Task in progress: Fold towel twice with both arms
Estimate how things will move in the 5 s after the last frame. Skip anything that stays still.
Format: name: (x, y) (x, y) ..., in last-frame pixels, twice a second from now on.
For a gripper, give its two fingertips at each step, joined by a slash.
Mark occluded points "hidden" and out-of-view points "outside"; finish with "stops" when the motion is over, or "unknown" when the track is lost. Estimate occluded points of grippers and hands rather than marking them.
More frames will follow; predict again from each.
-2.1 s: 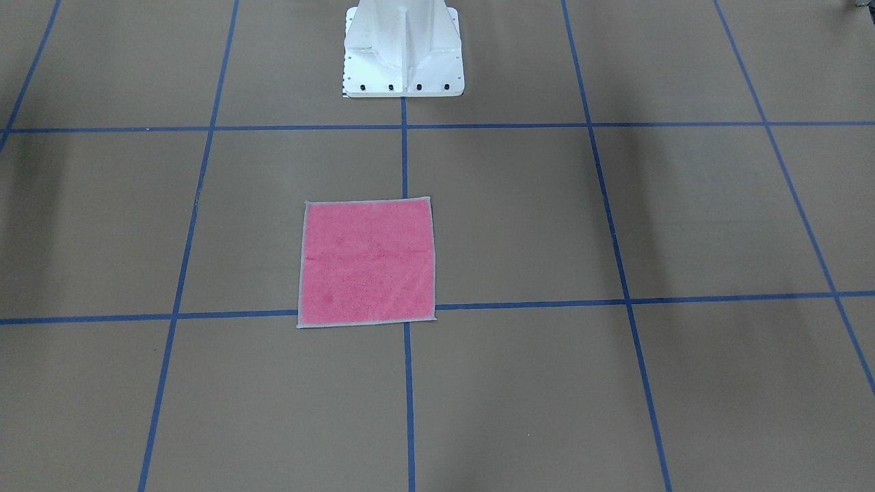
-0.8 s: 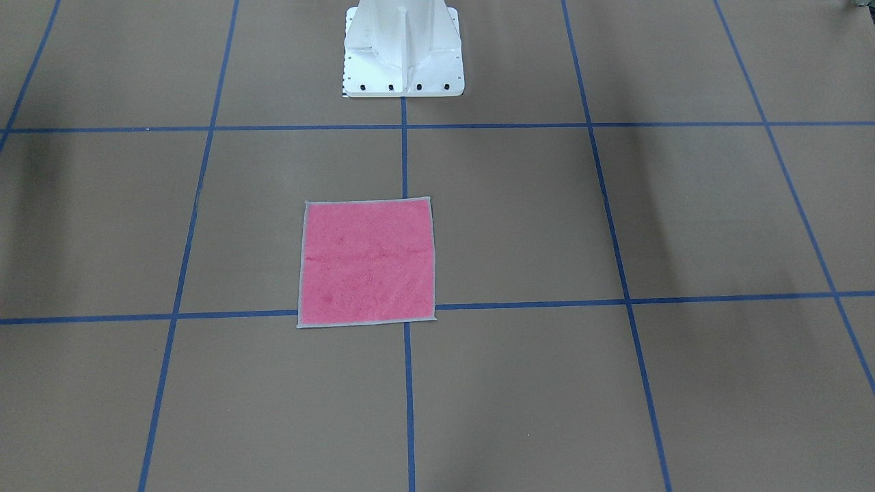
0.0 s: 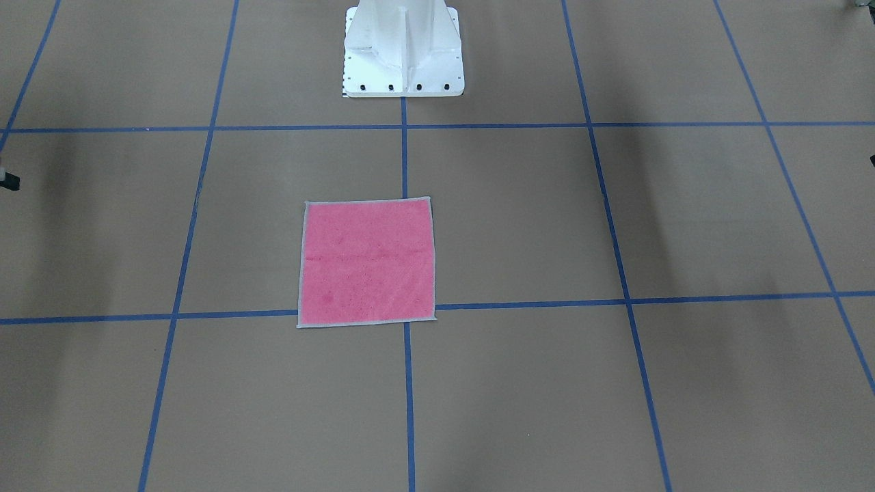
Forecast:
robot's left gripper: outside/(872, 164) (869, 184)/(829, 180) (741, 195)/(706, 196) (639, 192)/(604, 197) (604, 192)/(569, 198) (600, 192)/(565, 198) (599, 192)/(563, 198) (599, 193)/(563, 199) (598, 192)/(562, 198) (594, 191)/(558, 198) (530, 186)/(493, 197)
robot's right gripper: (15, 184)/outside (147, 198)/(103, 204) (284, 188)/(244, 185) (337, 185)/(297, 177) (334, 194)/(297, 184) (332, 201)/(297, 191) (327, 208)/(298, 197) (323, 210)/(299, 200) (317, 208)/(306, 204) (312, 206)/(311, 206) (311, 200)/(311, 200)

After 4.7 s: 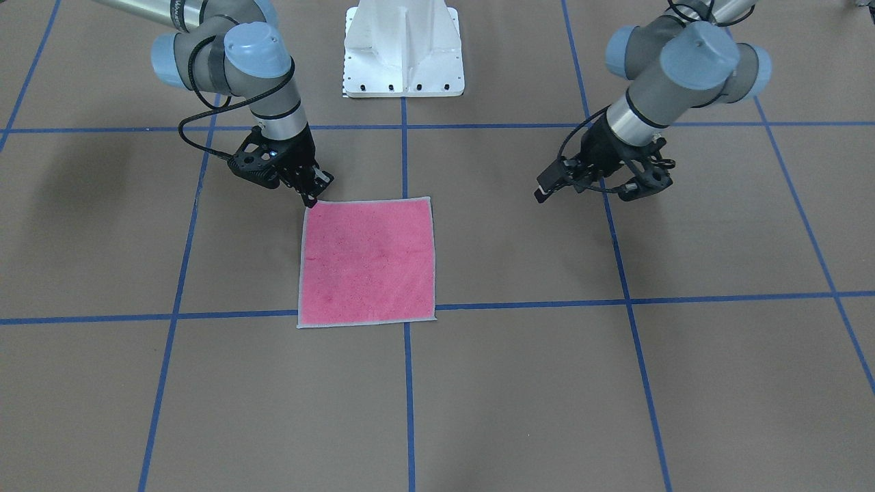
pink and grey towel: (368, 262) (366, 260) (363, 258) (362, 257) (362, 257) (362, 257) (362, 257) (368, 250) (377, 239) (380, 227) (383, 216)
robot's left gripper: (574, 191)/(538, 199) (496, 178)/(458, 189) (447, 188)/(415, 198) (437, 198)/(413, 206) (431, 198)/(414, 204) (428, 196)/(414, 201) (421, 197)/(419, 198) (420, 193)/(420, 193) (435, 179)/(435, 179) (434, 163)/(434, 163) (427, 147)/(427, 147)
robot's right gripper: (312, 204)/(312, 204) (309, 196)/(309, 196) (308, 194)/(308, 194) (310, 193)/(310, 193) (311, 193)/(310, 193) (310, 193)/(310, 193) (309, 194)/(309, 194) (314, 191)/(313, 191) (324, 179)/(323, 179) (330, 165)/(329, 165) (331, 157)/(331, 157)

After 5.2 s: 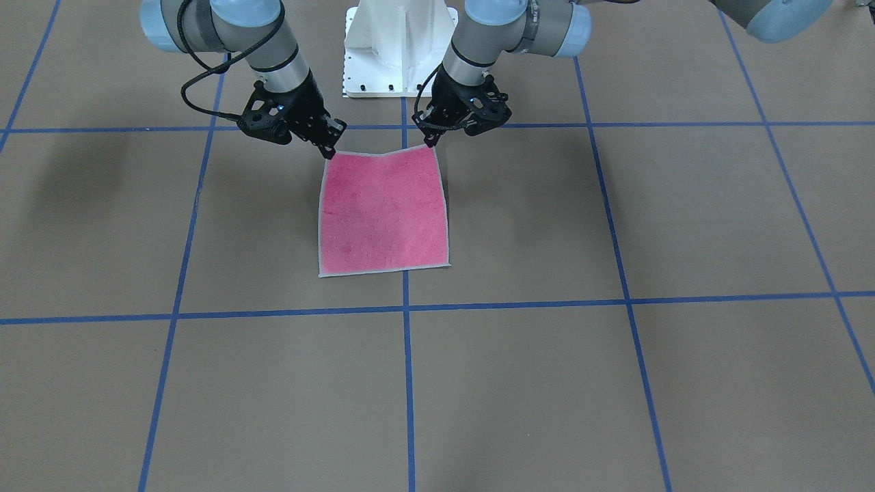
pink and grey towel: (384, 212) (384, 212) (384, 212) (384, 217) (383, 228) (383, 234) (383, 239) stops
robot's left gripper: (427, 145)/(427, 145) (430, 151)/(430, 151) (431, 152)/(431, 152) (432, 157)/(432, 157) (439, 184)/(439, 184) (436, 205)/(436, 205) (438, 220)/(438, 220) (440, 229)/(440, 229) (445, 235)/(441, 237) (463, 232)/(431, 248) (465, 231)/(429, 249)
robot's right gripper: (331, 155)/(331, 155) (331, 153)/(331, 153) (328, 153)/(327, 153) (327, 155)/(327, 155) (322, 193)/(322, 193) (317, 224)/(316, 224) (317, 243)/(317, 243) (321, 249)/(320, 249) (329, 257)/(319, 251) (334, 260)/(312, 245) (324, 237)/(307, 219)

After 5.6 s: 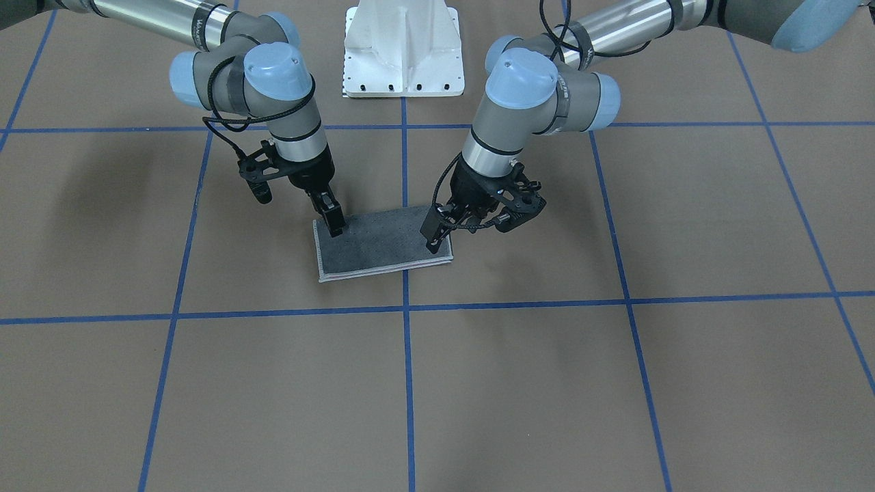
pink and grey towel: (384, 243) (384, 243) (383, 242) (381, 236) (379, 222) (377, 191) (380, 184) (382, 178) stops
robot's left gripper: (468, 233)/(432, 251) (469, 233)/(433, 252) (469, 233)/(433, 252) (468, 233)/(432, 252) (461, 225)/(425, 243) (453, 209)/(417, 226) (457, 201)/(422, 218) (446, 183)/(417, 200) (444, 176)/(419, 189) (440, 174)/(420, 185) (436, 176)/(422, 184)
robot's right gripper: (336, 233)/(321, 209) (337, 233)/(326, 211) (337, 226)/(332, 215) (336, 217)/(335, 217) (342, 187)/(341, 187) (357, 145)/(356, 145) (370, 133)/(364, 125) (353, 171)/(333, 146) (335, 200)/(311, 171) (324, 212)/(300, 182) (315, 218)/(290, 187)

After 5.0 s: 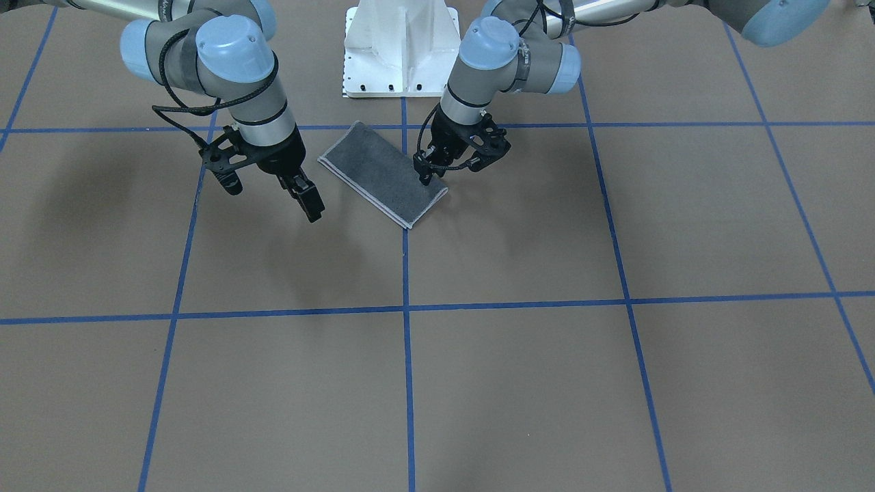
pink and grey towel: (383, 175) (383, 175) (392, 194) (401, 216) (411, 238) (413, 253) (414, 267) stops
robot's left gripper: (436, 176)/(422, 184) (435, 176)/(423, 183) (428, 180)/(427, 180) (438, 207)/(438, 207) (434, 260)/(434, 260) (428, 297)/(426, 298) (440, 292)/(417, 305) (455, 257)/(430, 270) (449, 217)/(427, 226) (452, 208)/(431, 216) (450, 207)/(430, 215)
robot's right gripper: (315, 218)/(290, 187) (313, 219)/(288, 188) (311, 218)/(286, 187) (311, 219)/(286, 188) (310, 219)/(286, 188) (310, 219)/(286, 188) (312, 220)/(287, 189) (319, 221)/(294, 190) (304, 232)/(277, 203) (298, 235)/(270, 206) (296, 234)/(268, 206)

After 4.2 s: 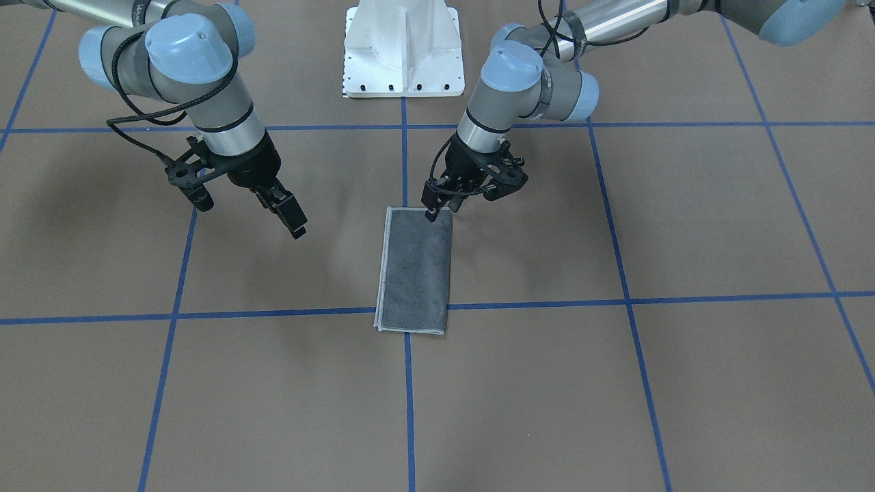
pink and grey towel: (414, 269) (414, 269) (414, 269) (415, 264) (420, 242) (425, 220) (429, 214) (433, 216) (431, 223) (428, 233) (428, 235)
robot's left gripper: (450, 211)/(428, 220) (452, 207)/(431, 216) (447, 208)/(431, 214) (436, 209)/(436, 209) (427, 194)/(426, 195) (437, 159)/(437, 159) (461, 151)/(460, 151) (452, 166)/(452, 166) (420, 204)/(420, 204) (421, 237)/(421, 237) (428, 251)/(428, 251)
robot's right gripper: (299, 234)/(272, 206) (297, 235)/(270, 206) (293, 234)/(266, 206) (285, 236)/(258, 207) (284, 236)/(257, 207) (284, 235)/(257, 206) (284, 235)/(257, 206) (265, 246)/(240, 215) (254, 254)/(229, 222) (249, 258)/(224, 226) (248, 259)/(224, 227)

